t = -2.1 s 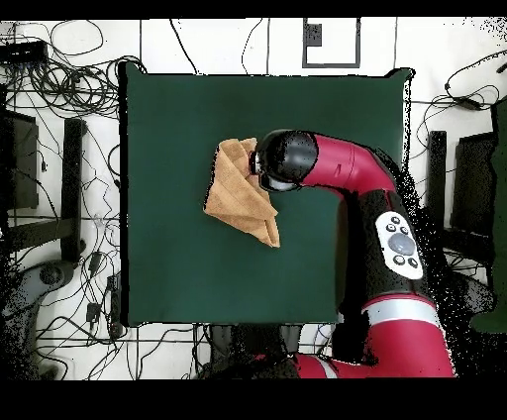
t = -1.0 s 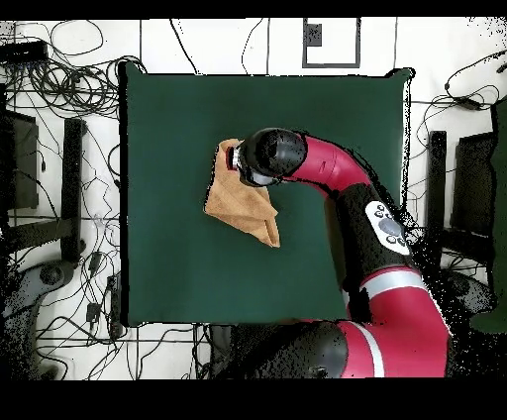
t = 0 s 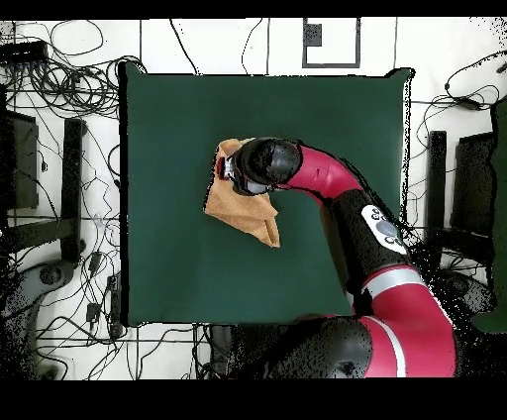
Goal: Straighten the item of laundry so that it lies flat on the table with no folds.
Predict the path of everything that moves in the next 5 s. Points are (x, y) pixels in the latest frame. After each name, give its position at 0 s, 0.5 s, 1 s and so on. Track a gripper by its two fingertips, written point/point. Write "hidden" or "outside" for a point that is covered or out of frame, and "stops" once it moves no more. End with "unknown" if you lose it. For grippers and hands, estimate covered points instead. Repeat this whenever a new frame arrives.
gripper: (223, 171)/(238, 173) (230, 174)/(244, 176) (249, 170)/(264, 172) (254, 168)/(269, 171) (258, 171)/(272, 173) (261, 172)/(276, 175) (257, 180)/(271, 183) (248, 190)/(261, 192) (240, 194)/(254, 197) (243, 194)/(256, 196) (241, 201)/(254, 204)

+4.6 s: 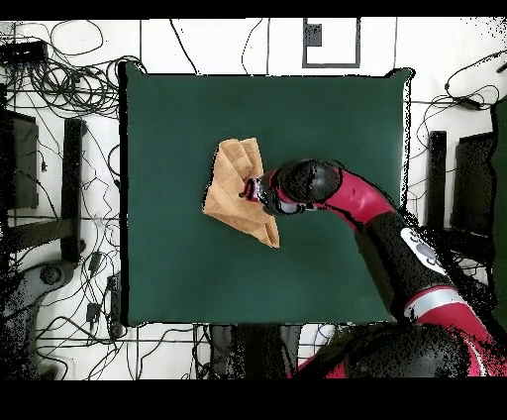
tan towel: (240, 193) (240, 193) (239, 194) (239, 194) (238, 195) (237, 195) (235, 195) (233, 195) (232, 195) (230, 195) (227, 195)
gripper: (244, 195)/(257, 197) (239, 203)/(253, 205) (234, 206)/(248, 208) (231, 206)/(244, 208) (219, 214)/(232, 215) (209, 215)/(223, 216) (203, 216)/(217, 216) (194, 216)/(208, 216) (186, 215)/(200, 215) (180, 214)/(195, 214) (170, 209)/(186, 208)

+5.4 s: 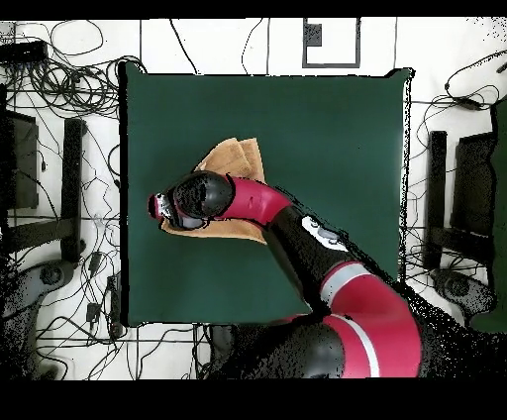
tan towel: (223, 196) (219, 196) (216, 196) (213, 196) stops
gripper: (154, 209)/(170, 208) (144, 210)/(160, 209) (141, 211)/(157, 210) (132, 214)/(148, 212) (131, 211)/(148, 210) (150, 228)/(166, 227) (150, 251)/(167, 250) (151, 263)/(168, 261) (160, 249)/(178, 246) (174, 217)/(192, 217) (198, 178)/(217, 180)

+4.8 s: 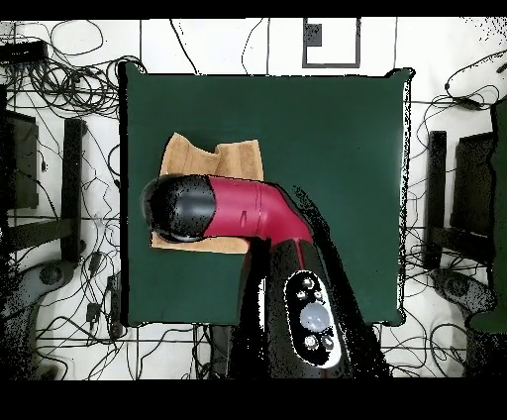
gripper: (180, 203)/(199, 204) (208, 170)/(227, 173) (225, 168)/(244, 171) (237, 171)/(255, 174) (242, 161)/(261, 163) (249, 140)/(268, 142) (251, 127)/(269, 129) (230, 122)/(248, 122) (224, 111)/(241, 111) (228, 106)/(245, 107) (232, 103)/(250, 103)

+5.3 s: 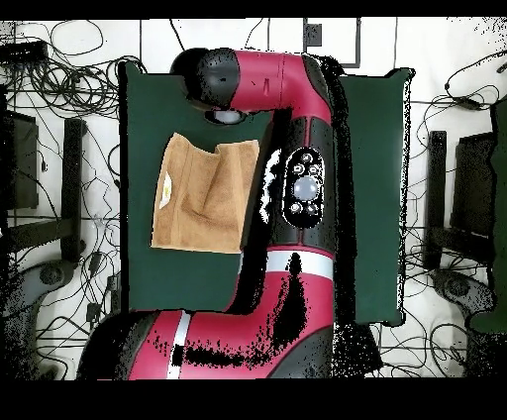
gripper: (235, 101)/(253, 101) (242, 104)/(259, 105) (266, 123)/(283, 125) (281, 127)/(298, 130) (276, 116)/(293, 120) (269, 109)/(285, 114) (262, 106)/(278, 111) (256, 105)/(271, 110) (253, 108)/(269, 114) (254, 112)/(269, 117) (255, 116)/(270, 120)

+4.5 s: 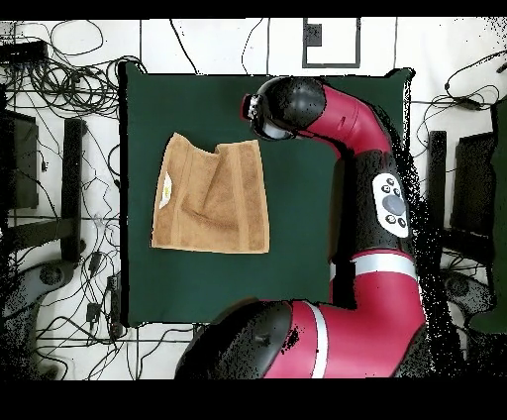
gripper: (253, 112)/(269, 117) (255, 115)/(270, 120) (253, 132)/(267, 136) (250, 145)/(264, 148) (248, 151)/(262, 154) (249, 147)/(263, 151) (251, 141)/(265, 145) stops

